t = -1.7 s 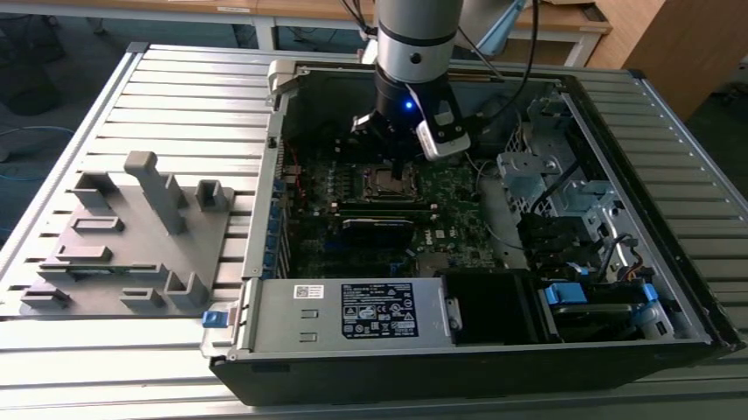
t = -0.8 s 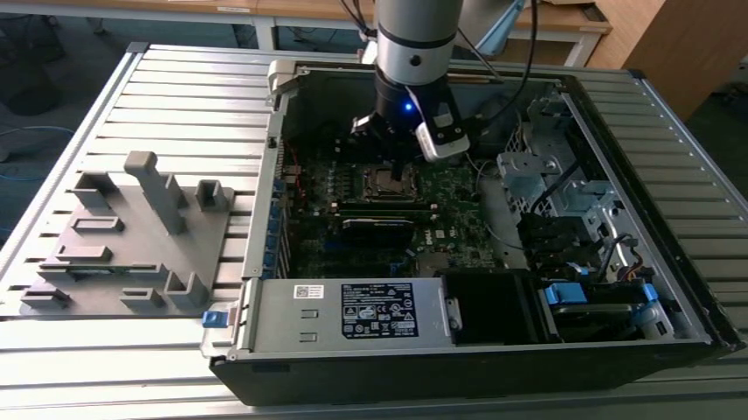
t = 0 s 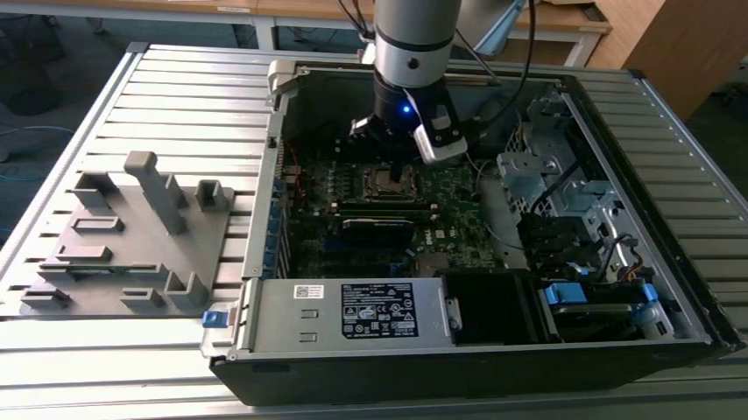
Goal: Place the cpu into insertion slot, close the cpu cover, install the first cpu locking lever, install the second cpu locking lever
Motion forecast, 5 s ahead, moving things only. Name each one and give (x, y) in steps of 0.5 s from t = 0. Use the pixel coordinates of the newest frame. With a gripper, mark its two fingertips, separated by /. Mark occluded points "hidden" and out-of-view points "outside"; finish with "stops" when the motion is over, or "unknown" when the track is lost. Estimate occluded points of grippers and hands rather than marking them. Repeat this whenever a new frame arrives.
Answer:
gripper: (398, 179)/(398, 179) (398, 181)/(398, 181) (395, 183)/(395, 183) (390, 186)/(390, 186) (386, 187)/(386, 187) (384, 188)/(384, 188) stops

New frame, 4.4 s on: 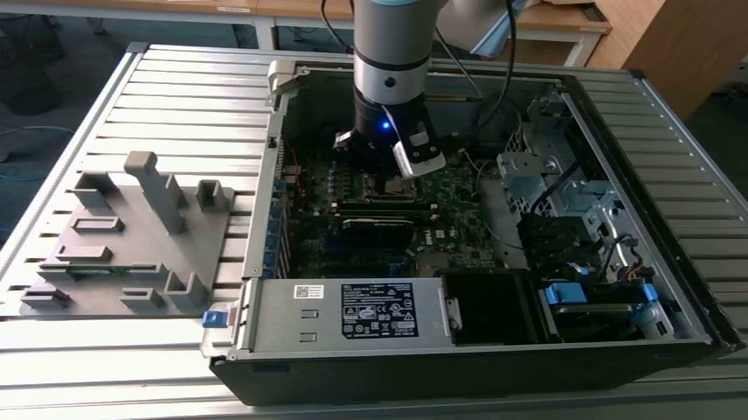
gripper: (384, 190)/(384, 190) (381, 191)/(381, 191) (381, 193)/(381, 193) (380, 193)/(380, 193) (377, 195)/(377, 195) (374, 197)/(374, 197) stops

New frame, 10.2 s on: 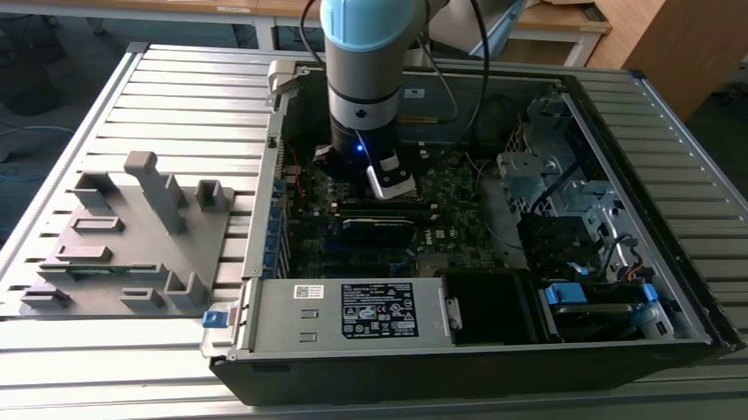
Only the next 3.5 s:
gripper: (365, 196)/(365, 196) (365, 193)/(365, 193) (366, 193)/(366, 193) (374, 193)/(374, 193) (381, 193)/(381, 193) (384, 189)/(384, 189) (386, 183)/(386, 183) (391, 180)/(391, 180)

